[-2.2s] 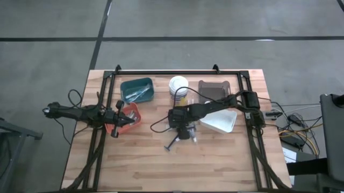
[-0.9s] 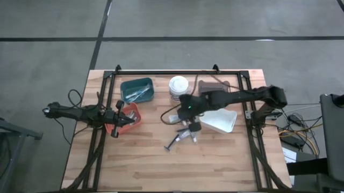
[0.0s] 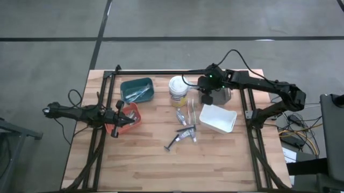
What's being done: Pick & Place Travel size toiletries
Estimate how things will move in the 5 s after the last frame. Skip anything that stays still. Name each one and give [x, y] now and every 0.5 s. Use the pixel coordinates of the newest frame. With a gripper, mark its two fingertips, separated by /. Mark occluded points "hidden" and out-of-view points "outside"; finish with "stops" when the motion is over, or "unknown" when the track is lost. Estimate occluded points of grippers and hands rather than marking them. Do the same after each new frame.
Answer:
small white tube: [197, 88] [202, 87] [206, 85] [207, 86] [207, 86] [207, 87] [207, 90] stops
robot's right gripper: [197, 90]/[198, 89] [202, 89]/[202, 89] [208, 89]/[208, 89] [207, 89]/[207, 89] [207, 89]/[207, 88] [207, 89]/[207, 88] [208, 88]/[209, 87] [206, 92]/[210, 89] [204, 96]/[208, 90] [201, 102]/[204, 96] [197, 112]/[199, 105]

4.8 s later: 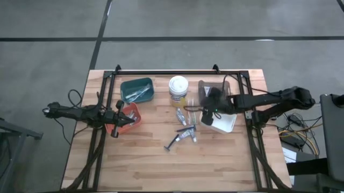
robot's right gripper: [199, 109]/[201, 102] [193, 116]/[195, 109] [192, 124]/[193, 117] [191, 136]/[191, 128] [191, 144]/[191, 136] [189, 140]/[191, 134] [190, 137]/[193, 130] [189, 136]/[193, 130] [190, 136]/[191, 129] [194, 137]/[194, 130] [194, 138]/[194, 130]

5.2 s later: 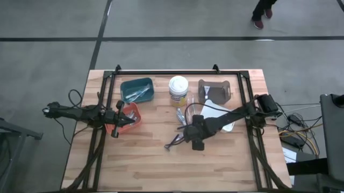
dark blue razor: [187, 127] hidden hidden hidden hidden [184, 134] stops
white plastic bin: [218, 116] [218, 116] [219, 116] [222, 117] [224, 118] stops

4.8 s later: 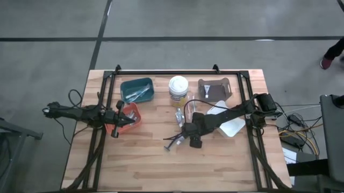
robot's right gripper: [192, 135]/[192, 128] [191, 132]/[191, 129] [191, 130]/[191, 129] [191, 128]/[191, 128] [190, 128]/[190, 127] [189, 128]/[189, 127] [189, 127]/[190, 126] [197, 117]/[197, 116] [208, 112]/[208, 111] [217, 110]/[217, 110] [222, 110]/[222, 110]

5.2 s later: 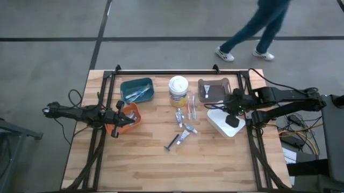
robot's right gripper: [223, 111]/[224, 110] [225, 112]/[225, 111] [227, 114]/[227, 113] [227, 115]/[228, 114] [227, 115]/[228, 114] [226, 116]/[228, 112] [223, 117]/[226, 112] [211, 115]/[213, 110] [204, 114]/[205, 110] [195, 123]/[195, 118] [187, 132]/[186, 127]

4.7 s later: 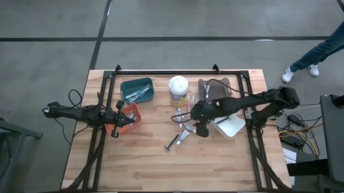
dark blue razor: [171, 143] [171, 143] [171, 143] [171, 143] [171, 143] [171, 143] [171, 143] [171, 143] [171, 143] [169, 141] [167, 138]
robot's right gripper: [193, 125]/[193, 120] [184, 133]/[184, 128] [183, 133]/[183, 129] [183, 131]/[183, 127] [183, 133]/[183, 129] [181, 134]/[180, 129] [174, 141]/[171, 137] [171, 148]/[168, 144] [175, 146]/[172, 142] [176, 144]/[174, 140] [176, 142]/[175, 138]

